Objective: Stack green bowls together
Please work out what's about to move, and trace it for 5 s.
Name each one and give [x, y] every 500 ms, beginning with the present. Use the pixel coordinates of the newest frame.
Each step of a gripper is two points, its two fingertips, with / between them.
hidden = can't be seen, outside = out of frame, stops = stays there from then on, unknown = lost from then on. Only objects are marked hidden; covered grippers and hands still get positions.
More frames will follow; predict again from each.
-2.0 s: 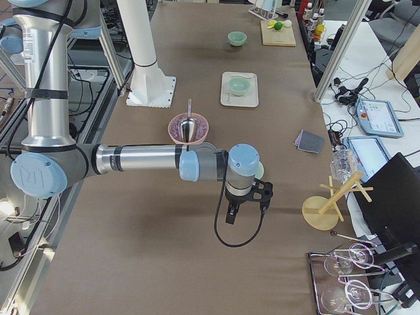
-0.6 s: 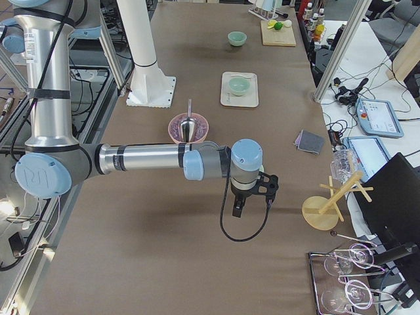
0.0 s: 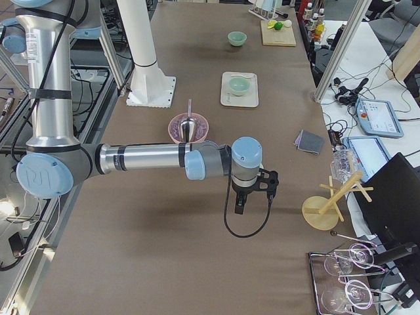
green bowl: [249, 172] hidden [249, 172] [249, 172] [249, 172] [249, 169] [253, 156] [255, 129] [256, 99] [254, 90] [253, 84]
robot's left gripper: outside outside/[239, 3] [243, 9]/[243, 14] [245, 11]/[245, 17] [245, 12]/[245, 17] [245, 12]/[245, 17] [245, 12]/[245, 18] [242, 20]/[242, 26] [239, 28]/[238, 33] [238, 31]/[237, 34] [237, 33]/[237, 33]
robot's right gripper: [244, 187]/[240, 209] [242, 180]/[240, 201] [243, 174]/[244, 194] [254, 177]/[255, 194] [253, 175]/[254, 191] [252, 181]/[252, 185] [251, 170]/[251, 171] [257, 132]/[257, 133] [253, 110]/[253, 111] [250, 99]/[250, 100] [249, 92]/[249, 93]

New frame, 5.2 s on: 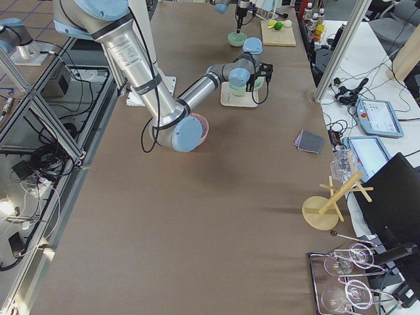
green bowl: [252, 81] [250, 80] [246, 79] [242, 79] [240, 81] stops
green bowl: [237, 39] [237, 39] [237, 39] [237, 39] [237, 39] [237, 39] [240, 41] [245, 45] [246, 52] [243, 66] [241, 75]
robot's left gripper: [237, 34]/[237, 34] [237, 34]/[236, 35] [238, 30]/[238, 34] [238, 29]/[237, 35] [238, 30]/[237, 35] [237, 31]/[237, 36] [237, 36]/[237, 36] [244, 38]/[244, 38] [241, 51]/[242, 51] [239, 64]/[239, 64] [237, 68]/[237, 68]
robot's right gripper: [249, 90]/[249, 91] [248, 88]/[248, 89] [242, 87]/[242, 88] [238, 86]/[237, 86] [239, 84]/[239, 86] [243, 74]/[240, 85] [252, 72]/[248, 86] [260, 92]/[257, 107] [257, 131]/[256, 148] [248, 161]/[249, 179] [246, 171]/[248, 190]

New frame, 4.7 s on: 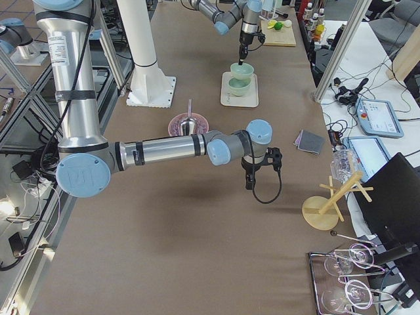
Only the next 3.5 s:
green bowl: [242, 71] [241, 77] [240, 81] stops
robot's left gripper: [239, 65]/[239, 66] [237, 69]/[237, 69] [240, 71]/[241, 73] [243, 54]/[244, 58] [246, 23]/[244, 28] [242, 1]/[238, 7] outside/[233, 0] outside
robot's right gripper: [247, 167]/[248, 186] [246, 172]/[248, 191] [248, 172]/[249, 191] [250, 175]/[251, 194] [255, 185]/[259, 206] [259, 185]/[264, 206] stops

